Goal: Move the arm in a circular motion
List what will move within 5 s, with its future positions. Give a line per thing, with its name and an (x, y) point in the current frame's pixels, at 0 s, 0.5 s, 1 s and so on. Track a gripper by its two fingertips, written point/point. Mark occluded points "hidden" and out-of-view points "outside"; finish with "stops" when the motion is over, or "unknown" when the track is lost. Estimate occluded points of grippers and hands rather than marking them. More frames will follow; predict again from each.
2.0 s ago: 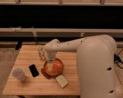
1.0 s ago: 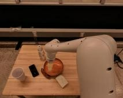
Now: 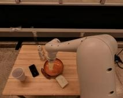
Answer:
robot's right gripper: (49, 60)/(51, 71) (56, 55)/(57, 65) (57, 48)/(58, 58) (50, 44)/(53, 54) (42, 42)/(47, 51) (34, 43)/(41, 52) (33, 44)/(40, 53) (30, 48)/(38, 56) (29, 48)/(38, 57) (25, 49)/(35, 57) (20, 52)/(31, 60)

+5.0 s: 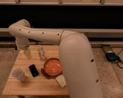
robot's right gripper: (20, 52)/(31, 60) (15, 56)/(28, 64) (14, 62)/(27, 71) (20, 65)/(32, 76) (28, 68)/(39, 80) (36, 70)/(46, 85) (49, 72)/(57, 88) (63, 71)/(68, 88) (70, 65)/(75, 80) (74, 60)/(78, 74) (74, 55)/(77, 67)

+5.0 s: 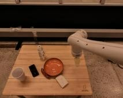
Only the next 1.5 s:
robot's right gripper: (74, 55)/(77, 67) (70, 50)/(74, 60) (61, 46)/(65, 56) (54, 45)/(60, 54)

